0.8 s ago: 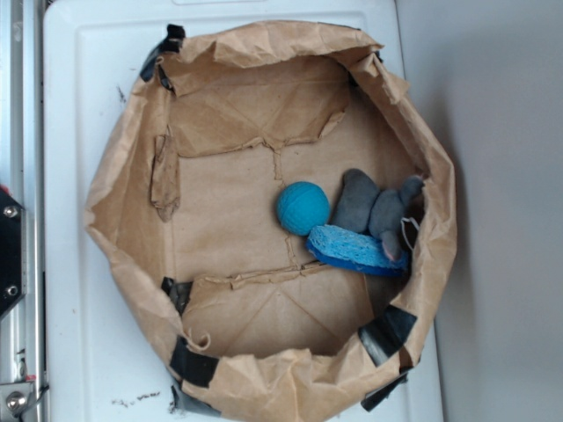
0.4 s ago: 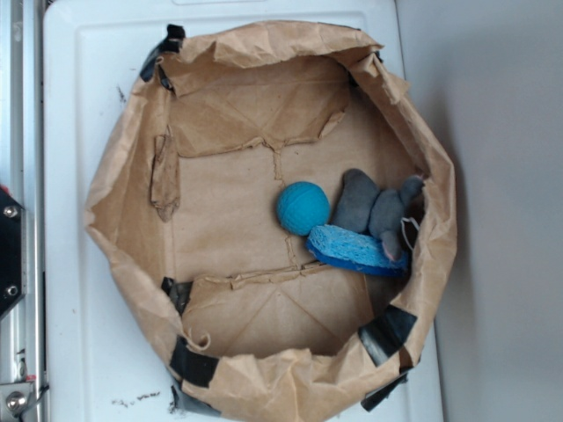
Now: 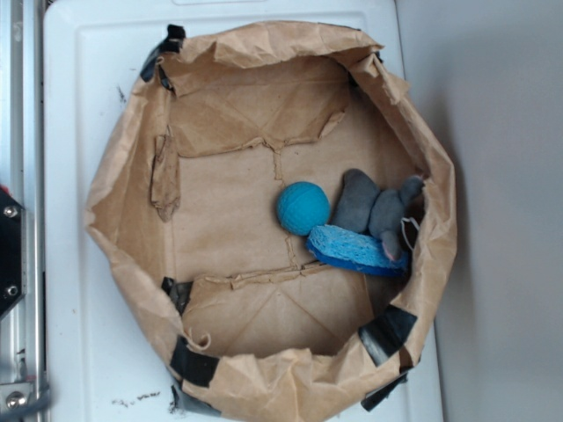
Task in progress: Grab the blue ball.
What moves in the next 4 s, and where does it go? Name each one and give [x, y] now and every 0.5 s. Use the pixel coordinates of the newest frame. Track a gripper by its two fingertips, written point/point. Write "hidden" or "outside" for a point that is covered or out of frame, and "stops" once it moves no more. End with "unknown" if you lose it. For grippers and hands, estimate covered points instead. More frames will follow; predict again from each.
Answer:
blue ball: [303, 208] [303, 208] hidden hidden [303, 208] [298, 208] [293, 213] [289, 213] [287, 190]
robot's right gripper: outside [237, 151]/[237, 268] [292, 194]/[278, 306] [293, 197]/[266, 290] [290, 166]/[266, 248] [293, 147]/[273, 222] [282, 188]/[267, 237] [277, 198]/[269, 227] [261, 184]/[255, 210]

